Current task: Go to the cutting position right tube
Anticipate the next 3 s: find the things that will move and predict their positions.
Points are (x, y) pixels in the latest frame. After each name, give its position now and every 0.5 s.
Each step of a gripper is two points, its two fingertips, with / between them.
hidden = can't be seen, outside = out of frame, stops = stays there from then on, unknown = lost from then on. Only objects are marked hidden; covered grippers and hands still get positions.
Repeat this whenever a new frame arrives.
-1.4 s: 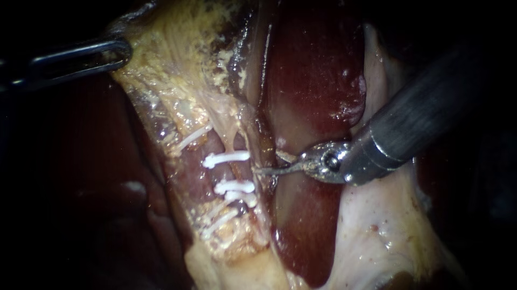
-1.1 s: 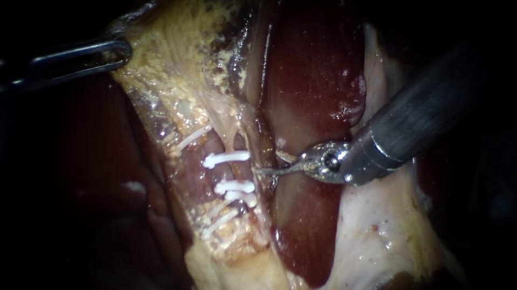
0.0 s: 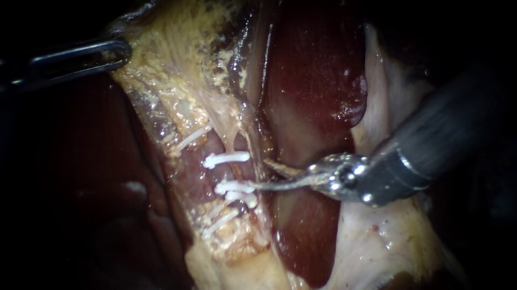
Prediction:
right gripper: (264, 161)/(249, 185) (249, 166)/(234, 186) (238, 168)/(223, 189) (224, 173)/(219, 197) (211, 177)/(207, 201) (205, 177)/(202, 198) (203, 175)/(200, 195)

